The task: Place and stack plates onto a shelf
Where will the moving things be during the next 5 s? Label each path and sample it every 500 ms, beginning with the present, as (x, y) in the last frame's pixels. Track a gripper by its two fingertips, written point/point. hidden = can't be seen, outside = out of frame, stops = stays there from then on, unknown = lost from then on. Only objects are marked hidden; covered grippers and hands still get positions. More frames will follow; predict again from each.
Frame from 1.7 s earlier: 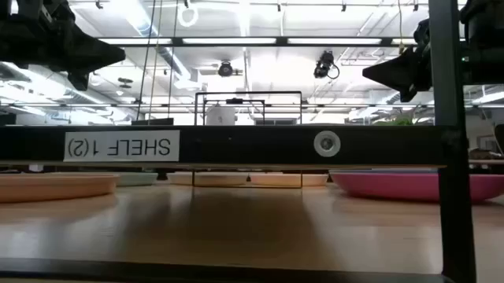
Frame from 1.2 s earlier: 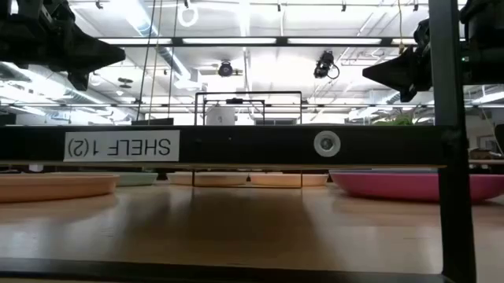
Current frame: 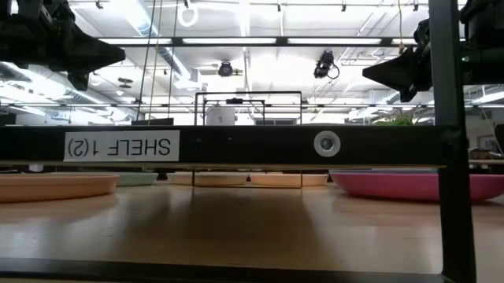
blue plate: (381, 177) (381, 177) (381, 177) (381, 177) (381, 177) (381, 177) (374, 175) (379, 135) (319, 120) (235, 127) hidden
peach plate: (288, 179) (288, 179) (288, 179) (288, 179) (288, 179) (288, 179) (280, 179) stops
robot's left gripper: (123, 54)/(122, 51) (123, 52)/(122, 50) (119, 52)/(118, 49) (106, 37)/(103, 33) (117, 45)/(115, 43) (117, 40)/(116, 38) stops
robot's right gripper: (362, 73)/(362, 73) (363, 64)/(363, 65) (357, 100)/(357, 100) (355, 141)/(356, 142) (368, 159)/(370, 156) (358, 175)/(359, 171) (363, 179)/(363, 179) (374, 135)/(374, 135) (338, 68)/(338, 68) (266, 134)/(265, 134) (291, 108)/(286, 107)

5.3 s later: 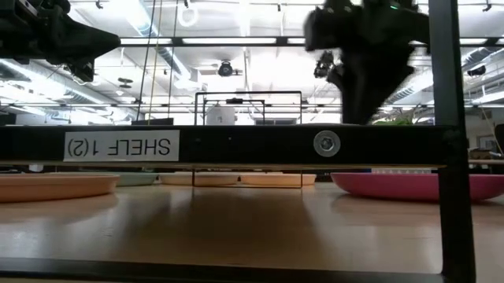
pink plate: (421, 186) (421, 186) (411, 183) (393, 155) (340, 99) (269, 85) (242, 111) (241, 132) stops
robot's left gripper: (117, 40)/(116, 38) (117, 40)/(116, 38) (117, 40)/(116, 38) (117, 40)/(116, 38) (117, 40)/(116, 38) (117, 40)/(116, 38) (118, 40)/(116, 37) (118, 40)/(116, 37) (118, 40)/(116, 37) (117, 30)/(116, 27) (117, 30)/(116, 28)
robot's right gripper: (358, 132)/(347, 133) (388, 158)/(378, 157) (423, 195)/(412, 189) (413, 160)/(412, 160) (363, 82)/(362, 82) (281, 49)/(280, 49) (266, 114)/(265, 114) (280, 93)/(275, 93) (443, 116)/(445, 123) outside outside

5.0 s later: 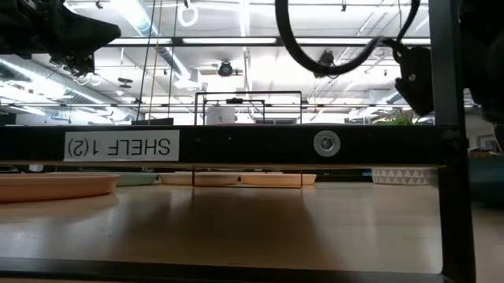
dark green plate: (500, 179) (434, 117) (306, 92) (252, 97) (243, 127) stops
robot's left gripper: (117, 30)/(116, 28) (117, 32)/(115, 29) (117, 34)/(116, 31) (117, 39)/(116, 35) (117, 45)/(116, 42) (117, 48)/(116, 45) (119, 42)/(118, 38) (130, 85)/(129, 84) (131, 105)/(130, 98) (132, 154)/(134, 152) (119, 168)/(123, 170)
robot's right gripper: outside (480, 114)/(480, 114) (336, 84)/(336, 84) (275, 96)/(275, 96) (288, 95)/(283, 97) (336, 117)/(330, 114) (343, 153)/(336, 146) (338, 116)/(334, 114) (344, 123)/(340, 120) stops

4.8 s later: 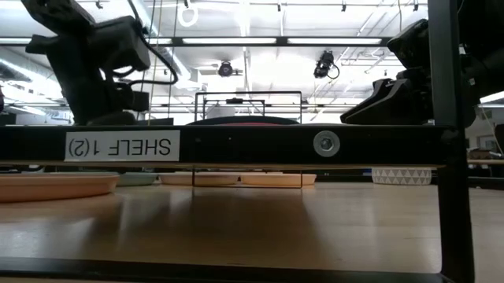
light green plate: (109, 178) (103, 177) (103, 166) (139, 108) (211, 25) (201, 50) (210, 40) (201, 68) (193, 101) (195, 108) (196, 110)
black metal shelf: (232, 148) (232, 148) (232, 148) (232, 148) (232, 148) (232, 148) (235, 148) (244, 148) stops
robot's left gripper: (122, 168)/(126, 170) (111, 174)/(114, 176) (112, 170)/(112, 170) (148, 93)/(148, 93) outside (129, 10)/(128, 9) outside (146, 4)/outside (54, 46)/(37, 38) (44, 101)/(25, 100) (17, 162)/outside
robot's right gripper: (345, 122)/(340, 120) (345, 122)/(340, 120) (347, 122)/(341, 120) (347, 122)/(341, 120) (359, 126)/(355, 122) (366, 116)/(363, 113) (367, 117)/(363, 113) (367, 116)/(363, 113) (367, 116)/(363, 113) (364, 113)/(360, 109) (355, 111)/(351, 107)

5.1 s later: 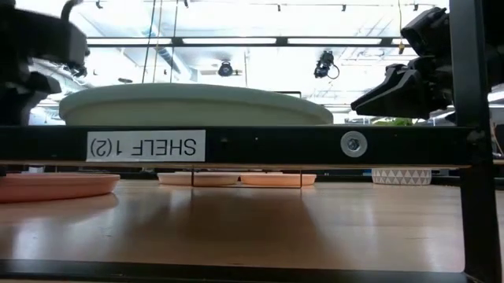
orange plate: (38, 187) (43, 183) (84, 104) (153, 30) (184, 30) (189, 57) (194, 83) stops
robot's left gripper: (18, 170)/(1, 175) (4, 192)/outside (30, 97)/(29, 97) outside outside outside (23, 28)/outside outside outside outside outside

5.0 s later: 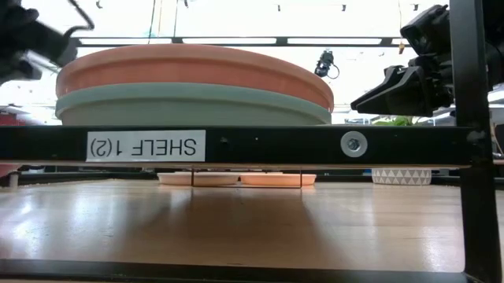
red plate: (0, 145) (20, 81) (94, 54) hidden hidden hidden hidden hidden hidden hidden hidden
robot's left gripper: outside (38, 92)/(38, 92) (76, 86)/(76, 85) (135, 95)/(137, 94) (169, 118)/(171, 116) (185, 125)/(187, 124) (181, 125)/(189, 118) (174, 102)/(178, 94) (140, 123)/(142, 121) (160, 142)/(161, 141) (173, 167)/(169, 171)
robot's right gripper: (355, 109)/(350, 107) (356, 109)/(351, 107) (356, 109)/(351, 107) (356, 109)/(351, 107) (354, 110)/(349, 107) (354, 110)/(349, 107) (355, 110)/(349, 108) (350, 97)/(343, 98) (338, 105)/(333, 105) (338, 109)/(333, 107) (339, 115)/(335, 113)

